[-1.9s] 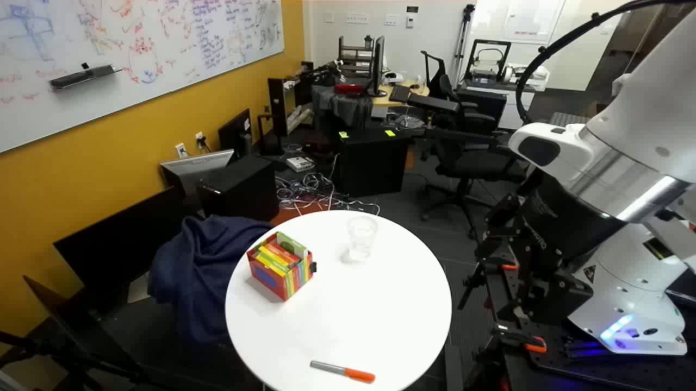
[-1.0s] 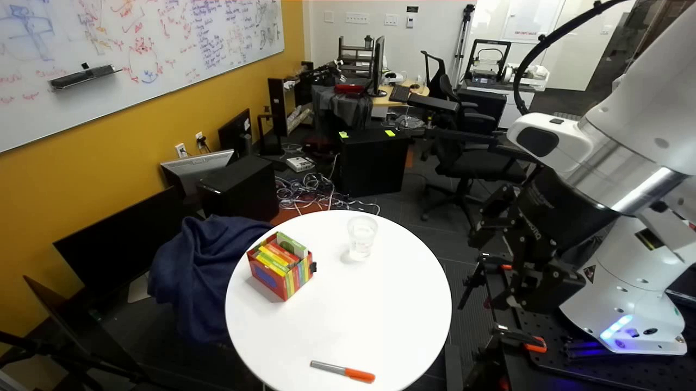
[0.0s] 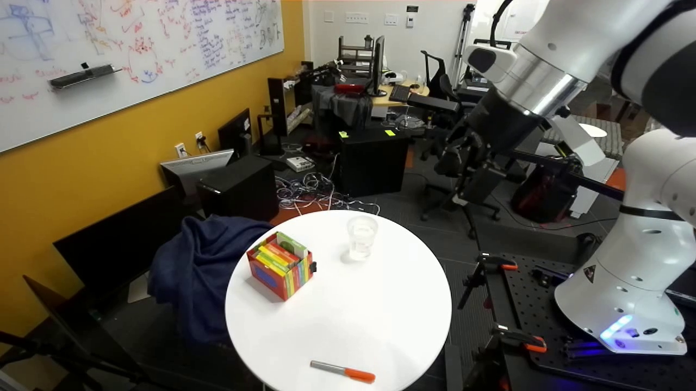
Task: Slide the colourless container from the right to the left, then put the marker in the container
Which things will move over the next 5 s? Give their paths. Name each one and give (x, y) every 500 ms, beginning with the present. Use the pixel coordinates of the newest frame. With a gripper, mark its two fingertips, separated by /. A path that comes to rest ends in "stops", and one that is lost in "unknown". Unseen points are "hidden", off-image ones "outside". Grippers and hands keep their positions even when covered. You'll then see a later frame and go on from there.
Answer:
gripper: (436, 172)/(444, 207) (433, 152)/(436, 177) (450, 158)/(452, 180) (447, 152)/(446, 172) (432, 139)/(426, 155) (418, 144)/(413, 161) (404, 163)/(405, 181) (400, 175)/(405, 193) (399, 174)/(403, 192) (393, 182)/(394, 201) (380, 198)/(380, 217)

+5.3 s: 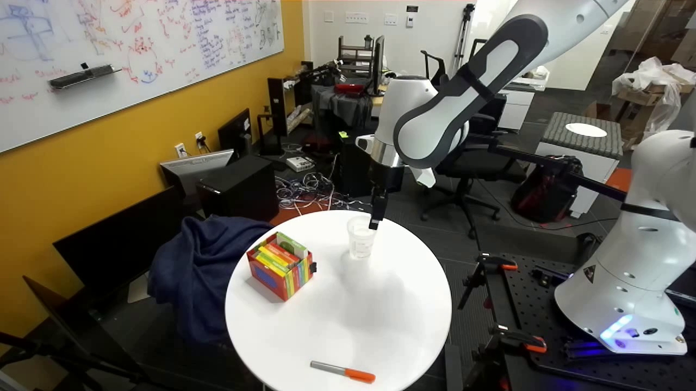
clear plastic cup: (361, 238) (361, 238) (361, 238) (361, 238) (361, 238) (358, 238) (352, 236) (357, 240) (355, 255) (353, 269) (350, 282)
gripper: (373, 208)/(373, 227) (372, 216)/(372, 236) (369, 224)/(369, 244) (365, 230)/(365, 250) (360, 234)/(360, 250) (354, 242)/(354, 247) (351, 241)/(351, 242) (356, 245)/(356, 246) (358, 258)/(357, 259) (354, 274)/(354, 276) (350, 288)/(350, 290)

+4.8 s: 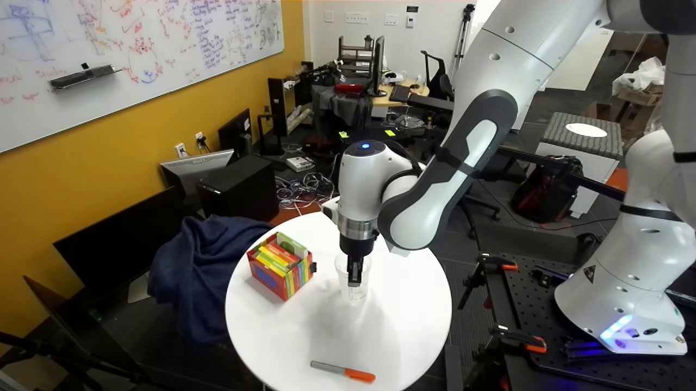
clear plastic cup: (352, 278) (347, 288) (345, 293) (344, 295) (344, 296) (344, 296) (344, 296) (344, 296) (344, 296) (344, 296) hidden
gripper: (352, 283)/(352, 285) (348, 295)/(348, 297) (342, 300)/(343, 307) (337, 293)/(338, 319) (333, 290)/(331, 327) (329, 272)/(326, 310) (329, 252)/(327, 291) (330, 250)/(329, 291) (330, 258)/(329, 300) (333, 278)/(332, 322) (339, 305)/(335, 353)

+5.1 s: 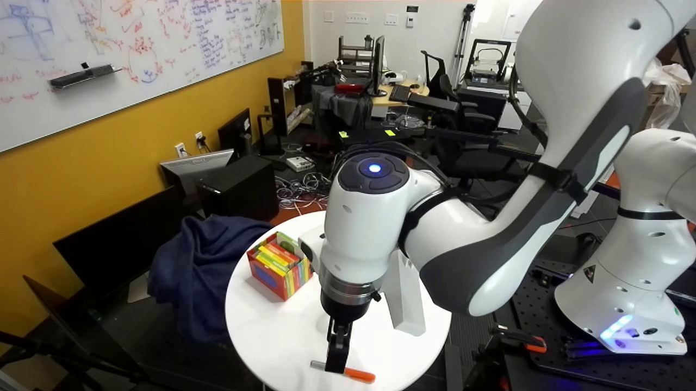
gripper: (337, 312)/(332, 361) (336, 337)/(329, 388) (342, 345)/outside (344, 350)/outside (341, 356)/outside (343, 357)/outside (343, 358)/outside (344, 356)/outside (343, 353)/outside (341, 353)/outside (339, 361)/outside

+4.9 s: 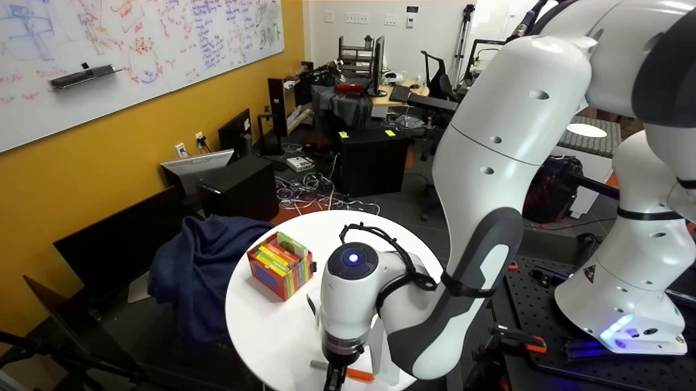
grey marker with orange cap: (343, 371) (341, 374) (340, 377) (338, 379) (334, 368) (330, 356) (328, 342) (327, 327) (327, 314) (328, 303) (331, 292)
gripper: (340, 357)/outside (333, 369)/(330, 382) (332, 372)/(330, 378) (330, 375)/(328, 381) (324, 365)/(323, 371) (321, 351)/(319, 358) (320, 337)/(318, 343) (318, 322)/(315, 328) (318, 309)/(315, 315) (321, 296)/(319, 302) (324, 286)/(321, 291)

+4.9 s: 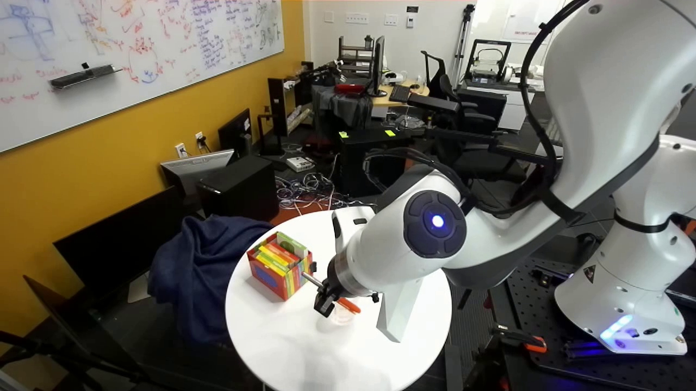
grey marker with orange cap: (331, 293) (333, 282) (339, 273) (341, 271) (341, 268) (338, 264) (331, 264) (326, 266) (327, 275) (331, 286) (334, 298)
gripper: (324, 287)/(321, 292) (327, 276)/(324, 281) (334, 268)/(331, 272) (342, 266)/(338, 270) (342, 262)/(338, 267) (335, 258)/(331, 262) (328, 255)/(324, 259) (323, 259)/(319, 262) (326, 254)/(317, 261) (335, 245)/(308, 266) (336, 242)/(304, 267)

